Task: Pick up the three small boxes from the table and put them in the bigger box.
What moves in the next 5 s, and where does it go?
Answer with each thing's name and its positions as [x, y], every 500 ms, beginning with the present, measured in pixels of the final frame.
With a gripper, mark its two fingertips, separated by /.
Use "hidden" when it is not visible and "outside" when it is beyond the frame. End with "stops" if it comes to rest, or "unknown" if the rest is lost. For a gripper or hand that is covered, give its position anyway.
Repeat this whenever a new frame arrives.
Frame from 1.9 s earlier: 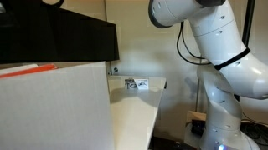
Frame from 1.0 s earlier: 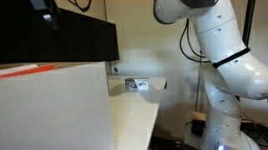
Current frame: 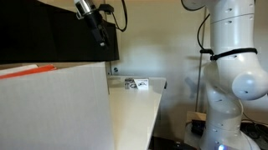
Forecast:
gripper: [109, 46]/[106, 50] [125, 58]/[122, 62] [136, 67]/[133, 71] [140, 70]/[135, 74] [143, 72]/[139, 76] [146, 73]/[142, 77] [146, 75]/[142, 79] [145, 76]/[142, 80] [145, 80]/[142, 84] [145, 82]/[142, 86] [143, 83]/[141, 86]

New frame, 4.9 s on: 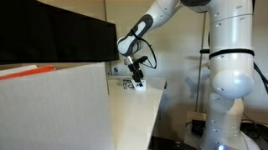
small white printed glasses box: [134, 85] [130, 82] [128, 75] [126, 65] [118, 56] [108, 51] [98, 47] [82, 42] [61, 35] [35, 26] [20, 31]
gripper: [144, 83]/[142, 86] [140, 81]/[138, 84] [139, 74]/[137, 76] [138, 63]/[137, 65] [131, 55]/[131, 56] [122, 49]/[123, 51] [114, 47]/[116, 48] [103, 44]/[105, 46] [87, 39]/[90, 41] [68, 33]/[71, 35] [36, 29]/[38, 32]

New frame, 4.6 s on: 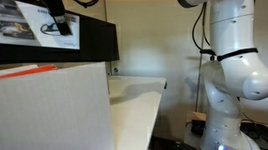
small white printed glasses box: [30, 24] [18, 33] [5, 42] [1, 50] [2, 57] [4, 60] stops
gripper: [63, 31]/[66, 33] [30, 31]/[31, 34] [12, 43]/[12, 50] [0, 35]/outside [1, 32]/outside [16, 22]/[13, 33] [60, 14]/[59, 20] [82, 8]/[79, 9] [97, 11]/[93, 9] [107, 17]/[103, 16] [116, 23]/[112, 21]

